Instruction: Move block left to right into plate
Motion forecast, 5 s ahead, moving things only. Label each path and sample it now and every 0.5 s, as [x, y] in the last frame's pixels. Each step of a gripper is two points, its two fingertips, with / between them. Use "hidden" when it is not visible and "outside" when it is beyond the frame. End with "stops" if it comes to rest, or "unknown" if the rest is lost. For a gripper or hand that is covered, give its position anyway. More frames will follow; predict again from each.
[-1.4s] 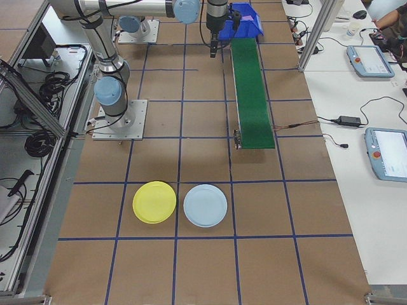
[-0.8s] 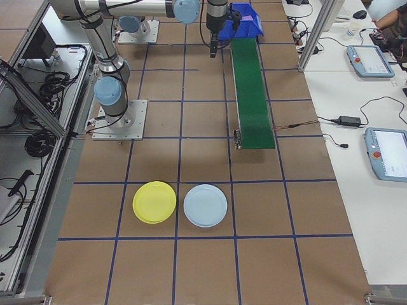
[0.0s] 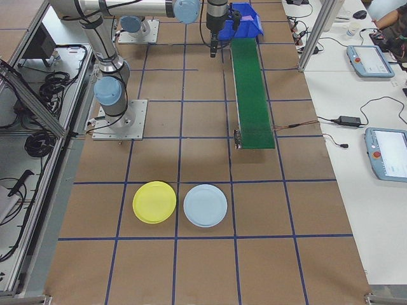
purple block: [247, 20] [247, 20] [247, 20] [247, 20] [247, 20] [248, 17] [250, 11] [250, 11] [249, 22] [248, 33] [247, 42]
robot's left gripper: outside outside outside/[243, 4] [255, 9]/[244, 14] [255, 17]/[243, 21] [251, 24]/[247, 25] [253, 19]/[249, 20] [252, 7]/[248, 8] [250, 28]/[245, 29] [255, 38]/[240, 39] [255, 30]/[240, 32]

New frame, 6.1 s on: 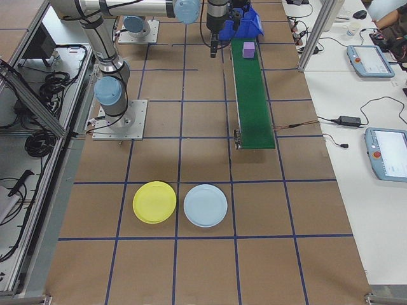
purple block: [249, 50] [249, 53] [249, 57] [250, 61] [250, 65] [250, 68] [251, 72] [252, 77] [255, 82] [259, 89] [263, 95]
yellow block: hidden hidden hidden hidden [245, 8] [249, 9] hidden hidden hidden hidden [244, 53]
robot's left gripper: [243, 19]/[230, 18] [237, 27]/[224, 25] [236, 31]/[225, 29] [236, 28]/[229, 27] [249, 13]/[242, 13] [256, 20]/[249, 21] [253, 38]/[239, 39] [252, 40]/[237, 40] [248, 18]/[232, 19] outside/[217, 1] outside
robot's right gripper: [214, 44]/[213, 57] [224, 48]/[224, 62] [239, 56]/[240, 71] [250, 60]/[249, 74] [254, 59]/[252, 74] [254, 61]/[251, 76] [253, 63]/[251, 78] [253, 65]/[250, 80] [252, 76]/[251, 84] [261, 80]/[263, 86] [254, 104]/[258, 110]

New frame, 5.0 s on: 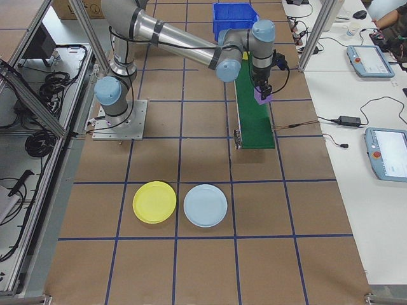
purple block: [263, 95] [239, 135] [216, 176] [209, 189] [207, 195] [206, 200] stops
yellow block: [244, 53] [244, 56] [245, 59] [245, 63] [246, 67] [246, 71] [247, 76] [248, 81] [248, 86] [249, 89] [249, 92]
robot's right gripper: [254, 104]/[258, 110] [225, 152]/[229, 160] [207, 179]/[211, 189] [200, 189]/[207, 208] [203, 179]/[208, 199] [227, 125]/[230, 142] [242, 79]/[244, 95] [245, 67]/[246, 83] [248, 73]/[248, 89] [251, 87]/[251, 95] [253, 89]/[254, 96]

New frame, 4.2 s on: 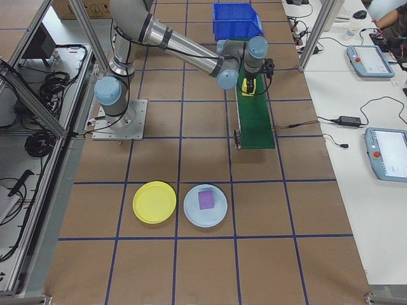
yellow block: [249, 87] [249, 90] [249, 93] [227, 120] [200, 154] [176, 180] [161, 188] [152, 193] [154, 192] stops
robot's right gripper: [249, 78]/[249, 90] [251, 89]/[252, 97] [251, 90]/[253, 97] [232, 117]/[235, 124] [206, 156]/[209, 165] [170, 178]/[171, 187] [151, 180]/[152, 199] [151, 182]/[154, 203] [166, 172]/[168, 193] [197, 128]/[199, 147] [209, 80]/[210, 95]

